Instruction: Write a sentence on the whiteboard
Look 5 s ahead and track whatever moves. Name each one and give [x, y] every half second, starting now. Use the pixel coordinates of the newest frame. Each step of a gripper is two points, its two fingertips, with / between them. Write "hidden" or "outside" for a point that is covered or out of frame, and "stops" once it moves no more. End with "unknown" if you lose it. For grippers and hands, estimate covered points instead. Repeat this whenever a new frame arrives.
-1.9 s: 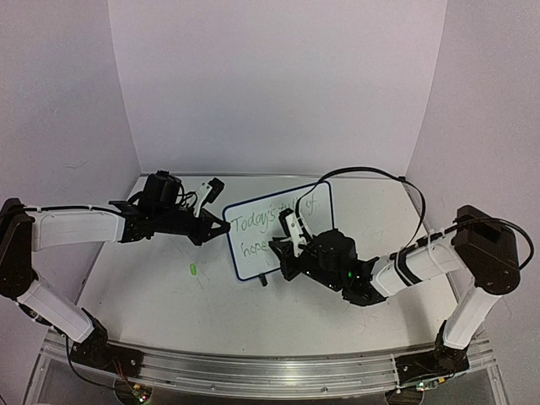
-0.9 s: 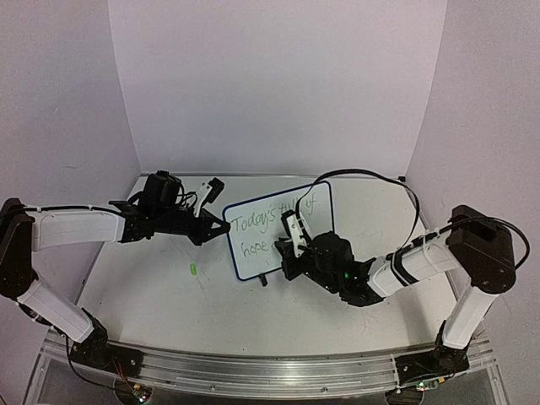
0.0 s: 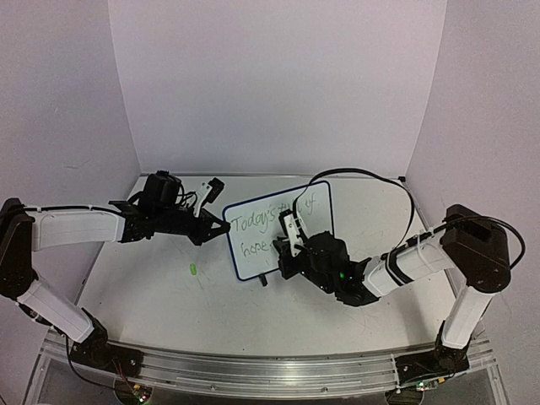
white marker pen: [283, 240] [319, 208] [330, 217] [335, 220] [336, 218] [337, 218] [324, 215] [305, 198] [293, 179] [283, 173] [282, 175]
green marker cap: [193, 269] [193, 269] [193, 269] hidden hidden [194, 270] [187, 210] [209, 177] [222, 176] [228, 175] [227, 174]
left gripper: [229, 224]/[229, 230] [227, 224]/[226, 230] [206, 209]/[207, 215] [199, 224]/[195, 228] [199, 263]/[186, 264] [197, 269]/[189, 270] [188, 204]/[188, 209] [209, 170]/[210, 176] [222, 168]/[223, 174] [227, 166]/[228, 173] [227, 165]/[228, 172]
right gripper: [275, 238]/[273, 243] [310, 203]/[305, 209] [321, 215]/[317, 220] [326, 218]/[322, 223] [327, 216]/[323, 221] [327, 216]/[323, 221] [315, 213]/[311, 218] [292, 194]/[288, 200] [279, 174]/[275, 181] [269, 168]/[266, 175] [267, 170]/[263, 177]

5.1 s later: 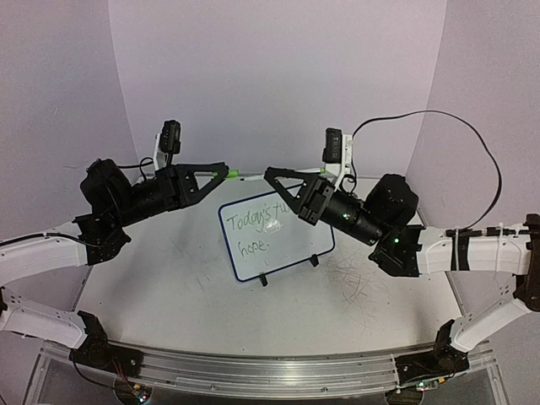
white marker pen: [283, 175] [284, 171] [280, 174] [280, 175] [281, 174] [284, 172] [281, 173] [280, 172] [279, 173] [270, 173] [261, 166]
right gripper: [267, 170]/[264, 176] [269, 165]/[266, 173] [266, 169]/[263, 176] [266, 169]/[262, 176] [267, 168]/[264, 176] [270, 166]/[266, 174] [266, 167]/[262, 175] [265, 166]/[262, 173] [264, 167]/[261, 174] [254, 168]/[251, 175] [242, 160]/[240, 167]

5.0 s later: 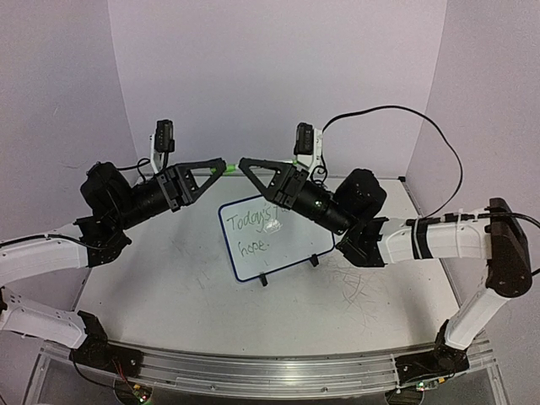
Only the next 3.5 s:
white marker pen: [261, 165] [258, 141] [257, 162] [183, 132] [174, 203] [174, 250] [175, 259] [177, 263]
green marker cap: [224, 169] [222, 144] [224, 164] [162, 134] [157, 203] [157, 251] [158, 267] [159, 272]
left gripper: [224, 160]/[225, 167] [220, 135]/[222, 141] [224, 156]/[226, 163] [161, 128]/[164, 133] [157, 198]/[157, 203] [157, 246]/[155, 253] [143, 222]/[138, 254] [114, 96]/[116, 100]
right gripper: [241, 159]/[239, 166] [239, 136]/[237, 143] [253, 178]/[251, 184] [319, 163]/[316, 168] [329, 171]/[327, 176] [332, 175]/[330, 180] [358, 134]/[355, 139] [443, 83]/[440, 88]

